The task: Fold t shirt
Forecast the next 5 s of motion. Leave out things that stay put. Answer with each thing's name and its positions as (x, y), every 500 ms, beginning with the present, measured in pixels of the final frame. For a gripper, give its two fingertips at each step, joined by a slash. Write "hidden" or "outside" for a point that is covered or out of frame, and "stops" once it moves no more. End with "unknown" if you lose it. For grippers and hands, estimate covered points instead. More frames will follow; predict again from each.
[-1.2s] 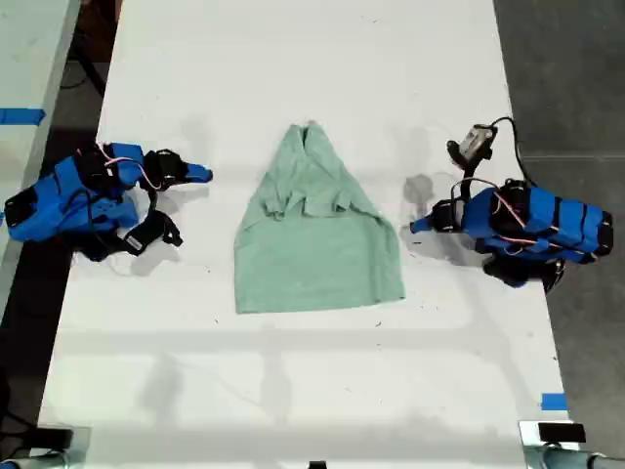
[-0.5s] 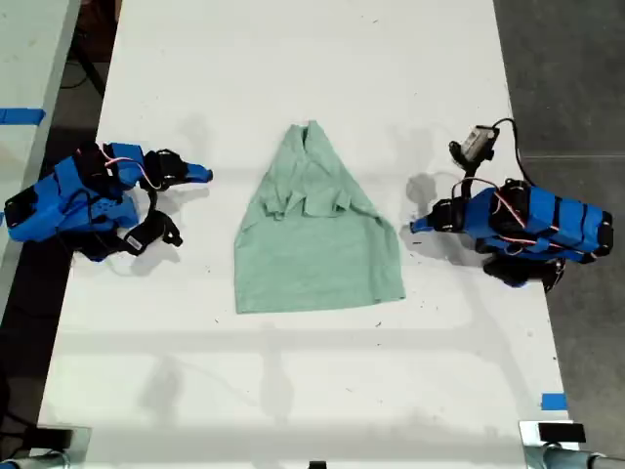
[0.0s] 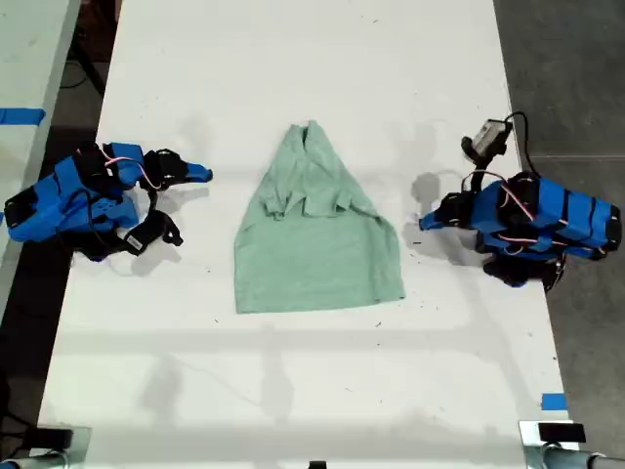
robot's right gripper: (426, 229)/(425, 229) (413, 248)/(390, 246) (405, 258)/(390, 257) (398, 253)/(396, 252) (341, 268)/(339, 268) (336, 272)/(310, 280) (375, 241)/(355, 244) (416, 250)/(409, 248) (413, 240)/(410, 240) stops

